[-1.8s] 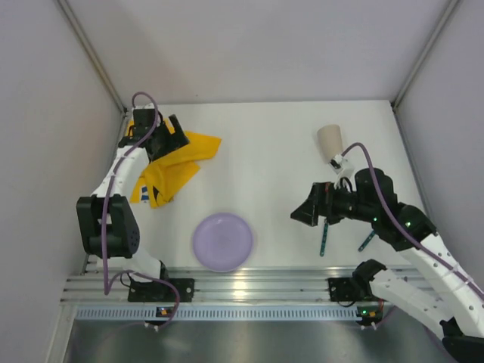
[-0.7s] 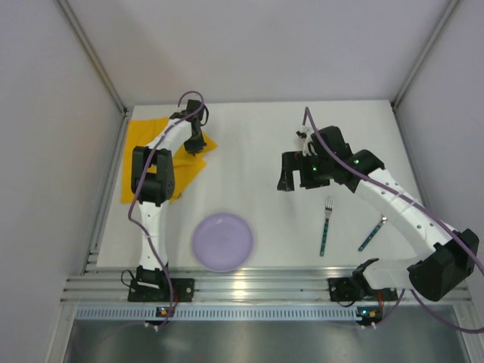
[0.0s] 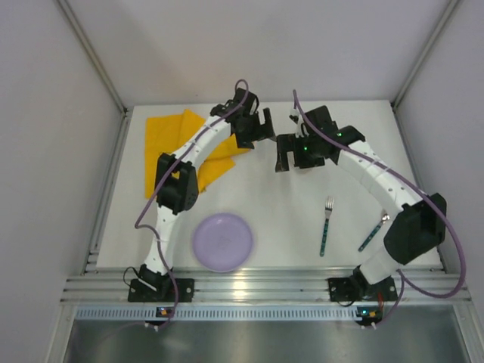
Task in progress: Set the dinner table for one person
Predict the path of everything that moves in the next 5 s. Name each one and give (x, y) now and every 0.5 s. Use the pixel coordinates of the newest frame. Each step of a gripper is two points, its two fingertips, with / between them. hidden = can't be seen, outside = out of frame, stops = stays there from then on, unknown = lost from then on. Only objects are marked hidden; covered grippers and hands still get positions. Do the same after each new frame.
yellow cloth placemat: (191, 151) (191, 151) (191, 151) (191, 151) (191, 151) (191, 151) (191, 151) (191, 151) (191, 151) (235, 158) (259, 161)
beige cup: hidden (287, 160) (285, 166) (301, 186) (309, 192) (312, 194) (311, 195) (308, 197) (304, 200) (297, 205) (291, 215)
robot's left gripper: (253, 146)/(274, 139) (234, 151)/(256, 143) (235, 163)/(256, 156) (234, 165)/(254, 158) (235, 166)/(255, 159) (218, 156)/(240, 150) (214, 167)/(237, 167) (222, 164)/(236, 165) (227, 160)/(227, 160) (298, 168)/(313, 172) (228, 147)/(253, 144)
robot's right gripper: (277, 169)/(302, 166) (278, 124)/(302, 125) (270, 155)/(293, 155) (295, 165)/(297, 164) (293, 171)/(319, 167) (262, 183)/(285, 178) (258, 182)/(280, 179) (274, 190)/(297, 188) (280, 189)/(303, 186) (300, 185)/(325, 186) (283, 155)/(306, 157)

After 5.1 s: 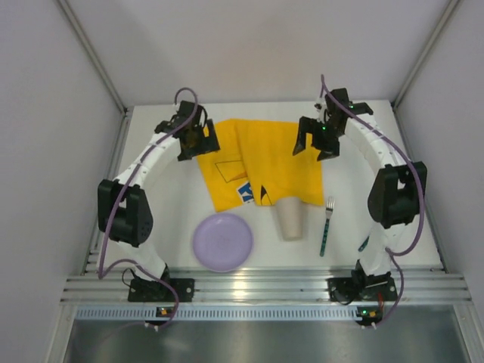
beige cup: (289, 218) (288, 218) (288, 218) (288, 218) (287, 219) (286, 219) (284, 219) (283, 222) (282, 237) (271, 248) (264, 259)
robot's left gripper: (194, 158)/(218, 152) (199, 194)/(217, 189) (217, 184)/(217, 184) (216, 181)/(216, 181) (185, 179)/(185, 179) (168, 178)/(189, 172) (166, 179)/(187, 171) (163, 195)/(185, 185) (165, 198)/(186, 189) (166, 200)/(187, 191) (166, 206)/(187, 197)
robot's right gripper: (294, 154)/(317, 159) (314, 166)/(335, 177) (307, 168)/(326, 180) (309, 174)/(309, 174) (322, 160)/(322, 160) (318, 163)/(339, 173) (273, 164)/(292, 167) (264, 197)/(283, 200) (275, 217)/(288, 218) (278, 237)/(287, 237) (272, 239)/(272, 239)

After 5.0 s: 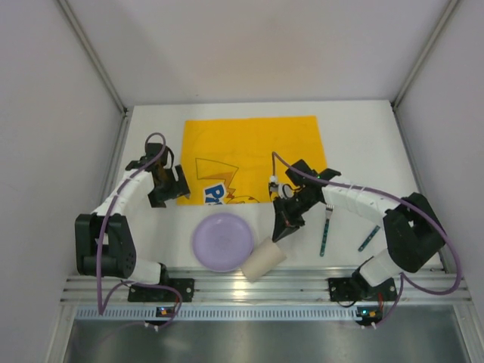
beige cup: (263, 259) (272, 250) (279, 251) (275, 266) (273, 271) (268, 188) (305, 140) (308, 132) stops
purple plate: (222, 242) (222, 242) (222, 242) (222, 242) (222, 242) (222, 242) (222, 242) (222, 242) (222, 242) (226, 240) (243, 231)
robot's left gripper: (166, 206)/(187, 197) (167, 196)/(189, 188) (171, 191)/(193, 183) (169, 195)/(191, 187) (167, 201)/(189, 192) (162, 202)/(186, 193) (168, 199)/(191, 190) (170, 198)/(194, 189) (176, 204)/(198, 195) (192, 211)/(210, 203) (216, 223)/(226, 222)
robot's right gripper: (273, 240)/(273, 240) (267, 159)/(269, 159) (269, 216)/(284, 217) (268, 245)/(278, 246) (268, 263)/(268, 263) (264, 165)/(265, 165) (306, 123)/(306, 123) (294, 129)/(302, 130) (289, 119)/(314, 121) (318, 83)/(349, 88) (343, 125)/(374, 132)

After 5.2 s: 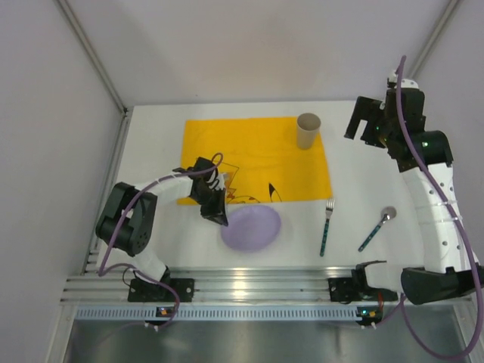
purple plate: (250, 228) (254, 181) (252, 151) (250, 154) stops
green-handled fork: (327, 227) (327, 227) (327, 227) (327, 227) (327, 227) (318, 199) (304, 176) (292, 167) stops
robot's left gripper: (226, 224)/(226, 224) (230, 160)/(230, 160) (218, 159)/(235, 156) (212, 155)/(233, 151) (202, 153)/(224, 149) (198, 157)/(221, 153) (198, 156)/(221, 153) (188, 158)/(212, 154) (193, 159)/(216, 155) (203, 162)/(224, 158) (204, 163)/(225, 160)
robot's right gripper: (350, 128)/(382, 135) (348, 135)/(380, 142) (339, 167)/(369, 173) (317, 232)/(342, 239) (323, 235)/(327, 236) (324, 213)/(325, 213) (302, 178)/(303, 178) (287, 170)/(300, 169) (312, 168)/(339, 174) (366, 206)/(386, 227) (378, 217)/(392, 233)

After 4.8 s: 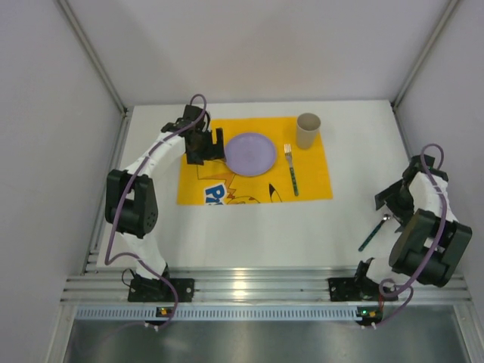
green-handled fork: (292, 170) (292, 170) (292, 170) (292, 170) (291, 169) (290, 169) (290, 171) (291, 171) (291, 171) (291, 171) (277, 156)
green-handled spoon: (377, 229) (376, 227) (364, 197) (352, 197) (350, 215) (350, 217) (350, 217) (349, 217) (349, 217) (349, 216) (335, 197)
robot's left gripper: (204, 163)/(225, 160) (203, 168)/(224, 165) (210, 163)/(231, 160) (285, 164)/(304, 167) (281, 179)/(297, 181) (288, 179)/(292, 180) (287, 180)/(292, 180) (283, 173)/(296, 174) (284, 177)/(294, 178) (288, 178)/(291, 178) (292, 163)/(294, 163)
robot's right gripper: (380, 211)/(397, 231) (380, 226)/(381, 227) (371, 198)/(372, 198) (359, 192)/(359, 193) (351, 208)/(352, 209) (352, 210)/(353, 210) (351, 210)/(352, 211) (350, 211)/(351, 211) (351, 211)/(352, 211) (351, 211)/(352, 211) (342, 193)/(343, 193)

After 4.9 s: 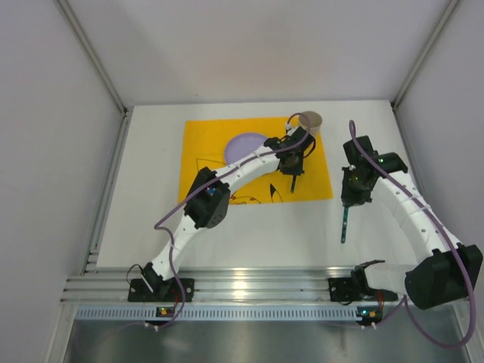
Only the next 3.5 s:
green-handled fork: (296, 166) (226, 132) (204, 163) (205, 165) (207, 169) stops
green-handled spoon: (346, 209) (306, 168) (287, 163) (290, 165) stops
robot's left gripper: (294, 173)/(296, 173) (220, 133)/(223, 133) (203, 170)/(205, 169) (205, 172)/(208, 172) (204, 166)/(214, 165) (189, 147)/(216, 143) (165, 179)/(192, 173) (154, 182)/(182, 176)
robot's right gripper: (347, 204)/(348, 204) (304, 160)/(305, 160) (285, 157)/(286, 157) (289, 159)/(290, 159) (284, 159)/(295, 158) (279, 172)/(304, 160) (295, 207)/(317, 204) (299, 209)/(323, 210)

